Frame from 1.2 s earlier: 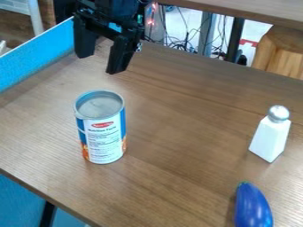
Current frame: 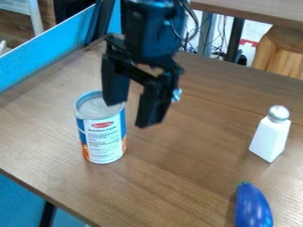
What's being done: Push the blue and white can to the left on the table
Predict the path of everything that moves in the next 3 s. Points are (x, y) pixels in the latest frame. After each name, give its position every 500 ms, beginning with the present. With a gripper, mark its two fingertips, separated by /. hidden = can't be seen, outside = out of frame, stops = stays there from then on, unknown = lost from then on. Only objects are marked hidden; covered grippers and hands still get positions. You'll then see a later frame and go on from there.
blue and white can: (101, 127) (96, 126) (92, 126) (54, 114) (31, 106) (29, 104) (29, 104)
black robot gripper: (116, 102)/(146, 125) (117, 118)/(147, 141) (119, 135)/(147, 156) (63, 125)/(92, 148) (35, 113)/(63, 136) (61, 102)/(88, 125) (111, 107)/(135, 132)

